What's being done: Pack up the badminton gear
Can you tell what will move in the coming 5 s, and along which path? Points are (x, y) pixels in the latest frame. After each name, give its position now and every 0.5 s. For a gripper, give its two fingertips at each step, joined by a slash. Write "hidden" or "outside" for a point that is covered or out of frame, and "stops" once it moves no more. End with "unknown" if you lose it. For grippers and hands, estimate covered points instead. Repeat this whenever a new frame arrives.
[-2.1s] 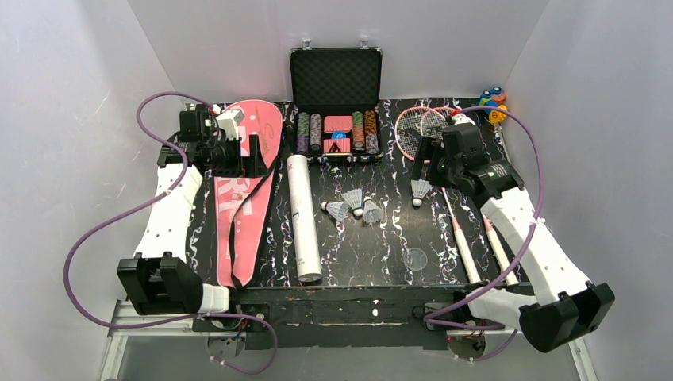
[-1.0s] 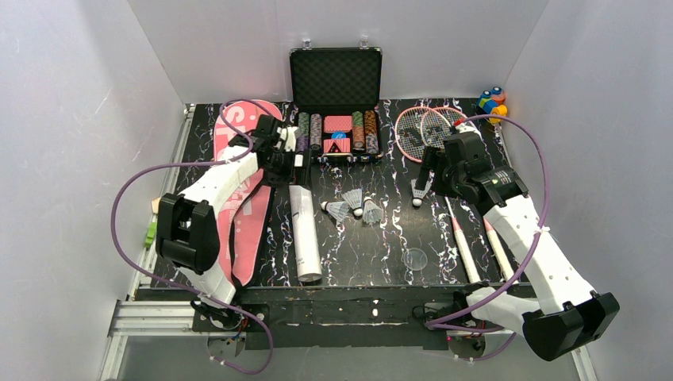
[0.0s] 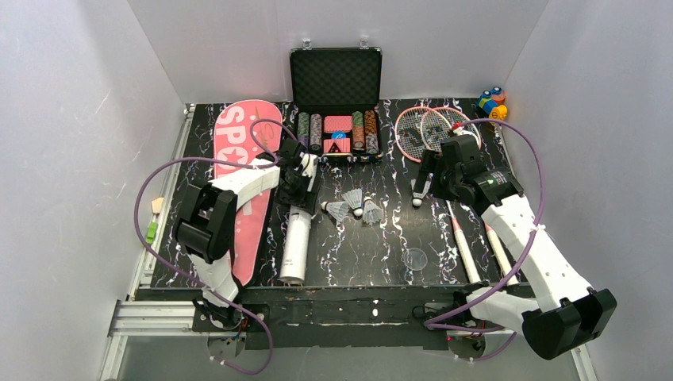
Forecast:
white shuttlecock tube: (300, 219) (288, 211) (253, 217) (259, 228) (262, 231) (259, 225) (260, 229) (261, 227) (260, 219) (262, 223) (268, 228)
robot's left gripper: (294, 208)/(311, 212) (296, 193)/(305, 197) (258, 205)/(264, 215) (253, 217)/(262, 242) (248, 210)/(258, 235) (243, 212)/(254, 236) (243, 219)/(252, 243) (242, 225)/(248, 243) (243, 216)/(251, 233) (240, 226)/(248, 244) (246, 230)/(252, 249)
robot's right gripper: (416, 185)/(447, 193) (410, 185)/(438, 193) (391, 190)/(417, 197) (387, 191)/(413, 198) (388, 192)/(415, 200) (388, 194)/(415, 201) (388, 193)/(416, 201) (377, 194)/(403, 203) (347, 200)/(368, 210) (332, 206)/(345, 213) (336, 205)/(337, 205)

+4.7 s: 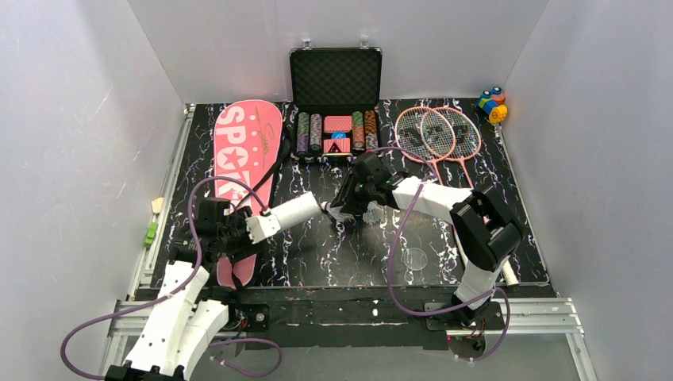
white shuttlecock tube: (263, 225) (270, 230) (276, 232) (279, 233) (280, 234) (280, 233) (282, 231) (281, 228) (281, 230) (282, 236) (281, 242)
white shuttlecock: (335, 211) (343, 198) (361, 203) (368, 219) (355, 225) (341, 225) (342, 221) (340, 217) (340, 216) hidden hidden
robot's left gripper: (240, 228)/(248, 246) (251, 231)/(256, 251) (262, 228)/(265, 248) (268, 227)/(269, 247) (270, 228)/(270, 249) (273, 227)/(274, 247) (274, 224)/(275, 245) (274, 223)/(276, 244) (275, 222)/(276, 243) (274, 233)/(275, 254) (273, 235)/(274, 256)
robot's right gripper: (332, 204)/(342, 210) (339, 199)/(339, 199) (369, 198)/(369, 198) (375, 225)/(375, 225) (352, 226)/(352, 226) (336, 222)/(342, 218) (359, 220)/(372, 211) (350, 219)/(367, 212) (339, 218)/(356, 213) (371, 179)/(393, 182) (352, 187)/(375, 191)

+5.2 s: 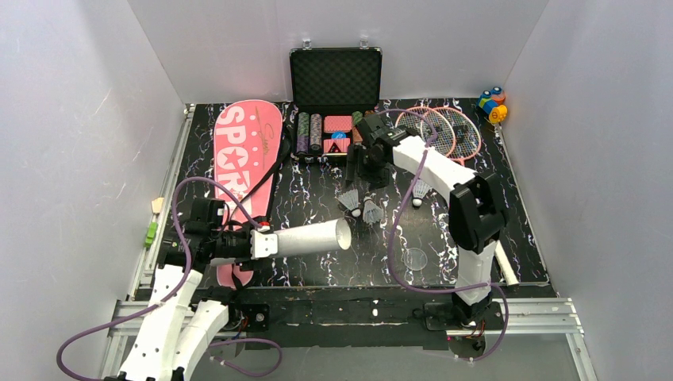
white shuttlecock tube: (281, 243) (281, 243) (281, 243) (281, 244) (282, 240) (283, 228) stops
white shuttlecock: (351, 203) (351, 203) (351, 203) (353, 198) (367, 193) (380, 189) (361, 182) (349, 188) (341, 191) hidden hidden
robot's left gripper: (273, 236)/(274, 257) (273, 237)/(274, 258) (273, 237)/(274, 259) (273, 238)/(273, 259) (275, 231)/(277, 252) (278, 225)/(282, 244) stops
robot's right gripper: (347, 185)/(370, 189) (343, 184)/(362, 186) (352, 194)/(364, 195) (359, 190)/(359, 190) (384, 178)/(384, 178) (387, 164)/(387, 164) (367, 163)/(367, 163) (359, 175)/(359, 175) (357, 187)/(362, 189) (350, 191)/(356, 192) (336, 199)/(347, 198)

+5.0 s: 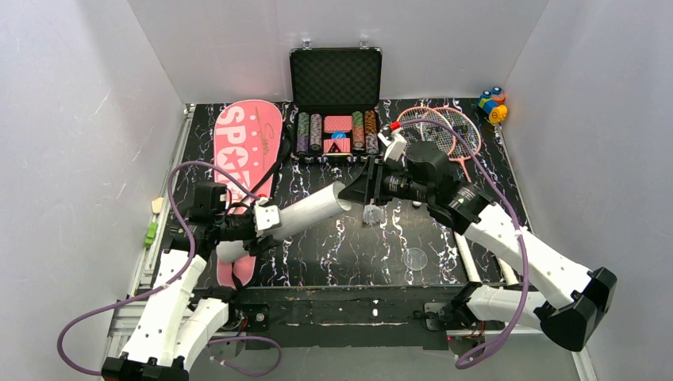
white shuttlecock: (371, 212) (371, 212) (371, 212) (371, 212) (371, 212) (375, 209) (381, 201) (383, 196) (372, 208) (355, 216) (344, 219)
robot's right gripper: (339, 194)/(348, 194) (326, 206)/(345, 202) (371, 178)/(392, 179) (363, 211)/(384, 225) (359, 206)/(375, 221) (369, 199)/(380, 210) (381, 200)/(381, 200) (388, 181)/(388, 181) (370, 213)/(370, 213) (354, 218)/(354, 218) (337, 212)/(348, 204)

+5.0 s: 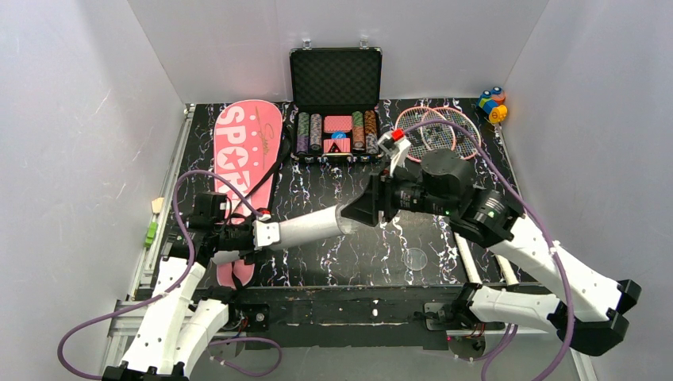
white shuttlecock: hidden hidden hidden (420, 193) (420, 193) (420, 193) (421, 193) (420, 200) (417, 205) (416, 201) (397, 171)
robot's right gripper: (342, 211)/(353, 202) (350, 215)/(368, 207) (341, 219)/(359, 211) (349, 199)/(369, 196) (394, 157)/(418, 165) (405, 157)/(430, 162) (409, 167)/(432, 173) (408, 190)/(426, 196) (410, 201)/(420, 205) (415, 192)/(415, 192) (401, 174)/(401, 174)

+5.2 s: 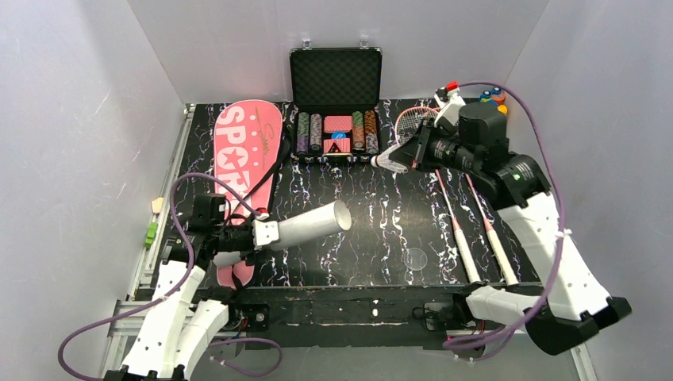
white shuttlecock: (389, 160) (374, 175) (357, 189) (345, 195) (340, 198) (338, 198) (337, 198) (338, 203) (341, 213) stops
robot's right gripper: (391, 155)/(391, 155) (370, 174)/(370, 174) (356, 184)/(356, 184) (335, 192)/(347, 192) (352, 182)/(368, 182) (347, 195)/(364, 195) (333, 207)/(352, 205) (364, 187)/(388, 187) (391, 230)/(414, 236) (370, 203)/(388, 205) (347, 219)/(366, 217)

